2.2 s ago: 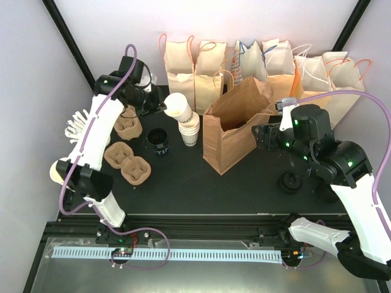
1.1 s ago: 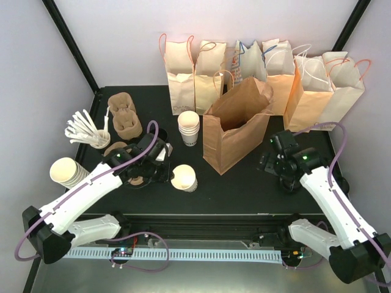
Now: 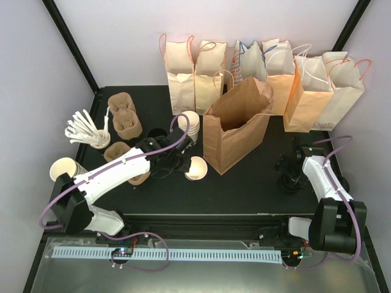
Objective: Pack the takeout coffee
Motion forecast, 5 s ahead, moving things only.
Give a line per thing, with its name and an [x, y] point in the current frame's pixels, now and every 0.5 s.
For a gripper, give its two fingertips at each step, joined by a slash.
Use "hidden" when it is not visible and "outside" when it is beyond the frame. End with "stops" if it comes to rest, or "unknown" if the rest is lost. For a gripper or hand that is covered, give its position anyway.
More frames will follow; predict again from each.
right gripper: [282, 157]/[276, 169] [283, 157]/[277, 169] [284, 159]/[279, 171] [285, 162]/[280, 172] [285, 166]/[288, 177] [285, 165]/[294, 179] stops

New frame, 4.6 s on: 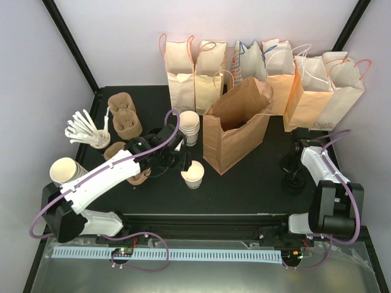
black cup lid: [295, 181] [297, 178] [262, 178] [227, 178] [203, 176] hidden hidden hidden hidden [190, 169] [190, 169]
left gripper: [192, 162]/[186, 171] [191, 161]/[186, 169] [186, 159]/[182, 170] [182, 157]/[179, 172] [175, 155]/[172, 171] [166, 153]/[163, 167] [165, 154]/[162, 168] [164, 155]/[162, 170] [165, 156]/[162, 171] [172, 156]/[169, 170] [176, 156]/[173, 170]
right gripper: [283, 167]/[294, 177] [284, 164]/[296, 177] [253, 167]/[263, 182] [222, 169]/[230, 186] [195, 171]/[205, 185] [182, 175]/[198, 180] [180, 175]/[197, 178] [179, 174]/[196, 177] [177, 174]/[196, 175] [178, 172]/[198, 172] [179, 172]/[199, 171]

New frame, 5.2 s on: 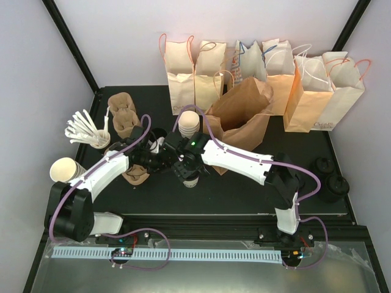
white paper cup: [190, 173] [191, 173] [191, 173] [192, 173] [194, 173] [194, 173] [195, 173] [195, 173] [196, 172] stops
black cup lid: [190, 169] [191, 169] [191, 169] [192, 169] [194, 169] [194, 169] [195, 169] [195, 168] [196, 168] [196, 168] [199, 170]
left gripper: [177, 156]/[174, 170] [177, 156]/[174, 170] [177, 157]/[174, 172] [179, 158]/[176, 172] [180, 159]/[177, 173] [181, 164]/[178, 176] [182, 168]/[180, 179] [184, 167]/[181, 178] stops
right gripper: [180, 172]/[200, 171] [180, 172]/[200, 171] [180, 172]/[200, 171] [182, 172]/[202, 171] [184, 173]/[203, 170] [185, 173]/[204, 170] [185, 172]/[204, 170] [186, 172]/[205, 170] [186, 172]/[206, 169] [187, 172]/[206, 170] [189, 174]/[208, 173]

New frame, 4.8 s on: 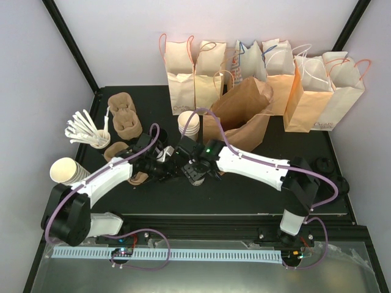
white paper cup: [196, 172] [203, 178] stops
black cup lid: [196, 168] [203, 174] stops
left gripper: [186, 167]/[183, 177] [180, 162]/[177, 173] [183, 164]/[181, 174] [188, 168]/[185, 178] [188, 168]/[185, 178] [191, 168]/[188, 174] [194, 167]/[192, 173] [195, 168]/[193, 173] [196, 168]/[194, 173] [199, 165]/[197, 170] [200, 161]/[198, 166]
right gripper: [187, 173]/[206, 170] [194, 176]/[212, 178] [193, 179]/[212, 180] [199, 179]/[214, 183] [212, 175]/[216, 189] [218, 180]/[219, 187] [215, 178]/[216, 184] [214, 179]/[215, 185] [212, 181]/[214, 187] [212, 182]/[214, 188] [216, 179]/[217, 184]

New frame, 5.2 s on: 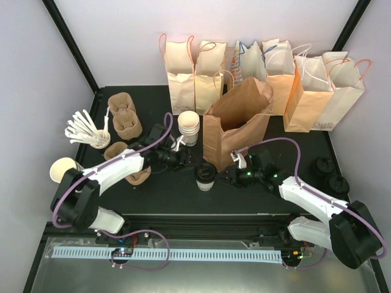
left gripper: [199, 160]/[197, 165] [190, 170]/[188, 178] [192, 173]/[191, 179] [194, 173]/[192, 179] [195, 172]/[194, 178] [197, 170]/[195, 176] [201, 163]/[199, 169] [201, 159]/[199, 166] [203, 154]/[199, 162] [198, 168]/[194, 176] [197, 175]/[195, 182]
right gripper: [218, 175]/[219, 181] [219, 171]/[221, 176] [216, 169]/[218, 175] [216, 169]/[218, 175] [217, 170]/[218, 175] [218, 171]/[219, 177] [220, 173]/[222, 179] [213, 179]/[215, 185] [213, 178]/[216, 183] [220, 172]/[222, 178] [222, 168]/[224, 174]

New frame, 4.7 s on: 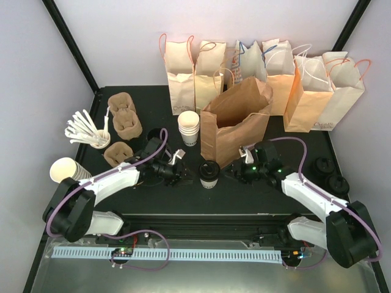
left gripper: [195, 175]/[192, 183] [199, 175]/[196, 182] [201, 174]/[200, 180] [203, 171]/[201, 178] [203, 171]/[201, 178] [204, 170]/[202, 177] [203, 166]/[200, 172] [190, 159]/[186, 167] [172, 154]/[169, 164] stops
right gripper: [224, 169]/[225, 176] [221, 167]/[223, 172] [220, 165]/[222, 171] [222, 166]/[224, 173] [222, 166]/[224, 173] [224, 167]/[226, 173] [222, 164]/[224, 172] [207, 160]/[211, 174] [202, 165]/[221, 171] [199, 169]/[218, 172] [195, 173]/[215, 174]

